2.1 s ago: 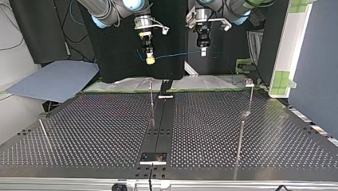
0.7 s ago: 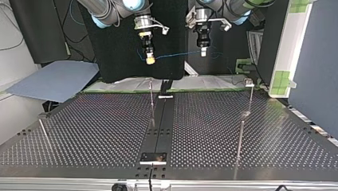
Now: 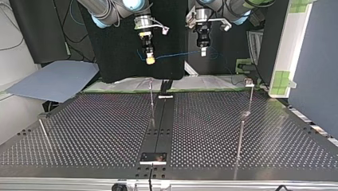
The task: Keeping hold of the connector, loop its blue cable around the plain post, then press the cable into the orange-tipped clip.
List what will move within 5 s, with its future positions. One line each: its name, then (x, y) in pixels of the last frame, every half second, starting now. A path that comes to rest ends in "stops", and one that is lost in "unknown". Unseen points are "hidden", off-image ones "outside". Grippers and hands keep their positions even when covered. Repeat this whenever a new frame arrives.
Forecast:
thin blue cable with connector: (189, 53) (189, 53) (189, 53) (189, 53) (189, 53) (189, 51) (190, 47) (193, 54) (197, 65) (200, 79) (207, 91)
robot's left gripper: (203, 55) (203, 55) (203, 55) (203, 55) (203, 55) (205, 52) (205, 48) (206, 53) (211, 68) (218, 86) (234, 102)
robot's right gripper: (151, 61) (151, 61) (151, 61) (151, 61) (151, 61) (151, 58) (151, 55) (154, 66) (155, 79) (149, 92) (151, 94)

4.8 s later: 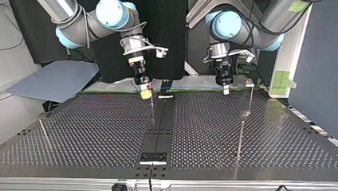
thin blue cable with connector: (203, 87) (214, 96) (222, 105) (226, 113) (224, 125) (226, 133) (228, 134) (226, 134) (224, 134) (221, 133) (220, 132)
robot's left gripper: (226, 93) (250, 112) (267, 112) (274, 131) (277, 145) (280, 155) (278, 154) (272, 151) (264, 147) (256, 136) (255, 134)
robot's right gripper: (148, 94) (157, 97) (159, 102) (165, 114) (158, 124) (157, 128) (165, 128) (165, 128) (168, 124) (170, 119) (170, 115)

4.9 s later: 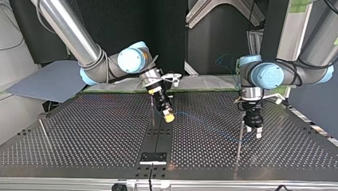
thin blue cable with connector: (221, 132) (218, 130) (216, 126) (215, 123) (212, 121) (210, 119) (208, 117) (207, 115) (206, 114) (205, 115) (202, 116)
robot's left gripper: (255, 134) (247, 129) (248, 130) (248, 130) (248, 130) (249, 130) (249, 129) (249, 129) (249, 129) (250, 129) (251, 129)
robot's right gripper: (170, 116) (170, 109) (171, 98) (169, 89) (166, 78) (158, 65) (152, 54) (149, 53) (146, 52) (144, 55) (138, 56)

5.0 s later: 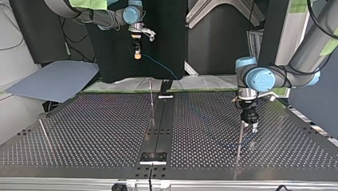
robot's left gripper: (251, 129) (252, 129) (251, 128) (250, 127) (244, 126) (236, 115) (245, 105) (263, 120) (289, 133) (297, 148) (264, 136)
robot's right gripper: (138, 56) (135, 66) (134, 68) (131, 66) stops

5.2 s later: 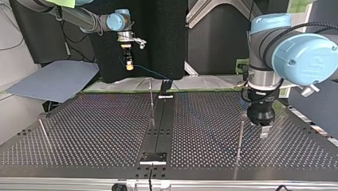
robot's left gripper: (260, 130) (256, 119) (255, 110) (257, 110) (259, 110) (235, 117) (213, 116) (205, 123) (206, 135) (210, 139) (215, 136)

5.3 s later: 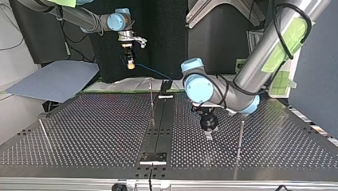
robot's left gripper: (213, 135) (211, 136) (207, 127) (203, 121) (197, 116) (191, 111) (189, 104) (187, 98) (182, 94) (176, 91) (168, 90)

